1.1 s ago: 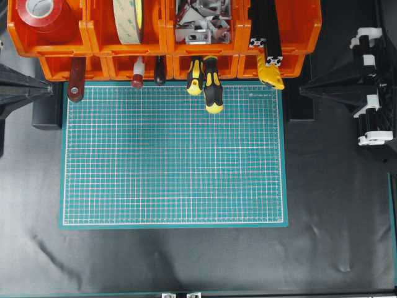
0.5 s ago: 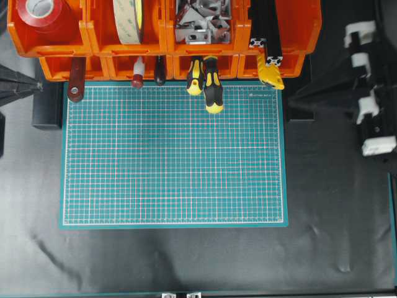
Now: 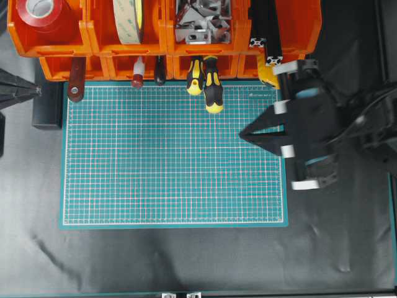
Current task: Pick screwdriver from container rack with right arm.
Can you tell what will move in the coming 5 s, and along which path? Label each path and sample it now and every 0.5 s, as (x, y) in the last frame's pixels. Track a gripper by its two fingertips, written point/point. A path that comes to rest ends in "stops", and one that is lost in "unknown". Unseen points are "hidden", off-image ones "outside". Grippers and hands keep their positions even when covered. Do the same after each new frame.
large yellow-black screwdriver: (211, 60) (211, 60) (211, 60) (211, 60) (211, 60) (211, 61) (213, 62) (223, 64) (225, 79) (238, 124) (249, 180)
robot's left gripper: (39, 85)/(38, 91) (40, 86)/(39, 92) (41, 92)/(40, 98) (33, 90)/(33, 96) (33, 90)/(33, 96) (33, 90)/(33, 95) (33, 89)/(32, 95) (33, 89)/(32, 95) (33, 89)/(32, 95) (31, 87)/(30, 93) (25, 88)/(25, 94)
robot's right gripper: (238, 141)/(237, 133) (233, 141)/(233, 135) (225, 162)/(228, 137) (216, 152)/(216, 122) (206, 132)/(204, 101) (203, 126)/(202, 101) (207, 119)/(207, 100) (211, 120)/(214, 102) (215, 141)/(218, 124) (234, 178)/(240, 161) (241, 255)/(249, 239)

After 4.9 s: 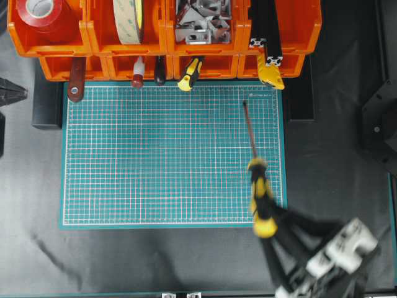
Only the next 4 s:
large yellow-black screwdriver: (257, 170) (204, 228) (185, 194) (181, 182) (177, 171) (170, 164) (154, 174) stops
robot's left gripper: (26, 88)/(25, 94) (22, 88)/(21, 93) (22, 95)/(21, 100) (31, 96)/(30, 101) (31, 92)/(30, 98) (26, 87)/(25, 92) (25, 87)/(24, 92) (28, 89)/(27, 94) (15, 85)/(14, 90)
robot's right gripper: (247, 239)/(255, 222) (211, 295)/(206, 280) (206, 242)/(194, 236) (194, 209)/(180, 200) (202, 207)/(189, 198) (216, 208)/(194, 191) (220, 201)/(201, 180) (218, 198)/(210, 163) (240, 186)/(241, 140)

